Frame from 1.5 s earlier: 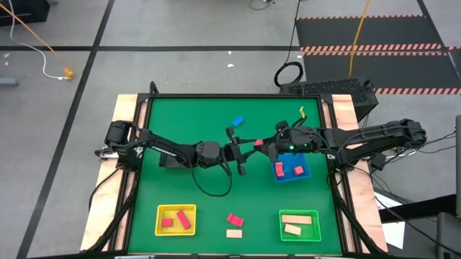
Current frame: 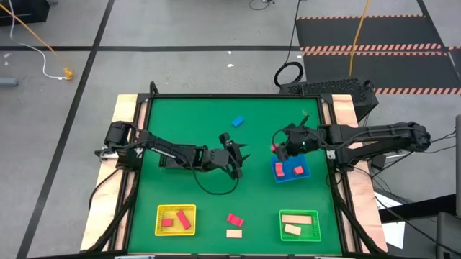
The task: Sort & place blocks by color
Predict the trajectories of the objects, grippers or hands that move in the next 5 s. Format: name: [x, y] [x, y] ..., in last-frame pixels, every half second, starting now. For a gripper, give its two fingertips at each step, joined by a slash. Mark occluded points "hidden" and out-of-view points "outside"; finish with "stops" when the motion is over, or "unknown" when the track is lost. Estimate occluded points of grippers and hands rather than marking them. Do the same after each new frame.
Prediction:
small coral block: [274, 148] [278, 169] [279, 175] hidden hidden hidden hidden hidden hidden hidden hidden
robot's left gripper: [247, 145]/[250, 154] [239, 164]/[241, 172] [237, 175]/[237, 183] [234, 187]/[233, 194] [230, 207]/[227, 215] [235, 211]/[232, 219] [235, 213]/[232, 221] stops
robot's right gripper: [272, 150]/[273, 150] [282, 171]/[284, 170] [277, 176]/[283, 173] [266, 177]/[272, 173] [265, 175]/[271, 170] [264, 172]/[270, 168] [263, 173]/[269, 169] [266, 174]/[272, 170] [262, 174]/[268, 170] stops

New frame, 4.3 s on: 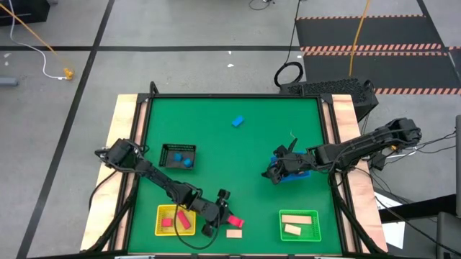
red rectangular block: [236, 221] [236, 221] [231, 218] [196, 223] [178, 217] [174, 216] [171, 215] [171, 215] [171, 215] hidden hidden
robot's left gripper: [233, 215]/[230, 223] [233, 216]/[230, 222] [232, 211]/[230, 218] [191, 217]/[189, 225] [173, 212]/[172, 220] [174, 208]/[174, 218] [185, 207]/[185, 218] [188, 210]/[187, 221] stops
robot's right gripper: [261, 174]/[266, 170] [261, 174]/[266, 170] [261, 174]/[266, 170] [254, 175]/[255, 170] [252, 186]/[252, 179] [246, 200]/[245, 193] [229, 219]/[231, 207] [233, 234]/[234, 222] [237, 242]/[236, 229] stops

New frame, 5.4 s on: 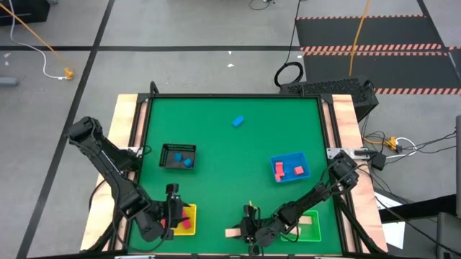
plain wooden block: [233, 232] [248, 227] [274, 228] [290, 228] [297, 224] [296, 219] stops
robot's left gripper: [191, 206]/[190, 217] [196, 200]/[196, 210] [202, 189]/[203, 199] [206, 178]/[208, 188] [210, 165]/[211, 174] [212, 153]/[214, 162] [223, 141]/[227, 149] [233, 128]/[238, 135] [231, 123]/[237, 126] stops
robot's right gripper: [234, 236]/[234, 230] [237, 232]/[237, 226] [274, 238]/[275, 233] [300, 234]/[304, 230] [307, 235]/[311, 231] [298, 227]/[303, 223] [293, 221]/[296, 215] [283, 190]/[284, 180] [279, 171]/[282, 161] stops

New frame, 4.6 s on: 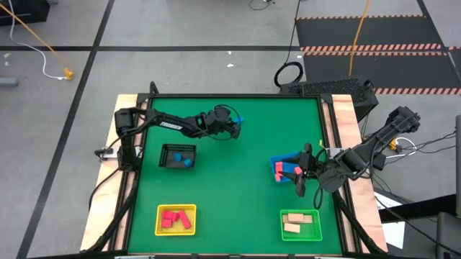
blue rectangular block: [238, 121] [238, 121] hidden hidden hidden hidden hidden hidden [221, 130] [194, 141] [183, 152]
robot's left gripper: [232, 119]/[238, 123] [232, 121]/[238, 125] [233, 119]/[239, 123] [234, 119]/[241, 123] [232, 118]/[241, 124] [233, 121]/[240, 126] [235, 123]/[239, 126] [239, 125]/[243, 129] [215, 129]/[219, 134] [190, 143]/[195, 146] [178, 154]/[182, 158]

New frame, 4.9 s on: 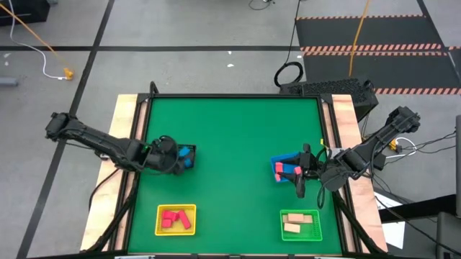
robot's left gripper: [180, 153]/[184, 157] [174, 156]/[178, 161] [174, 156]/[179, 162] [180, 149]/[187, 160] [189, 137]/[195, 152] [189, 129]/[195, 147] [184, 132]/[190, 149] stops

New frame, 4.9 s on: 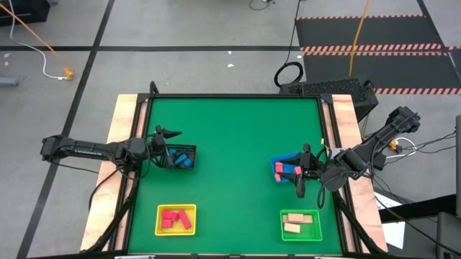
robot's right gripper: [278, 172]/[280, 162] [277, 172]/[279, 162] [279, 160]/[279, 152] [284, 157]/[282, 148] [288, 159]/[286, 150] stops

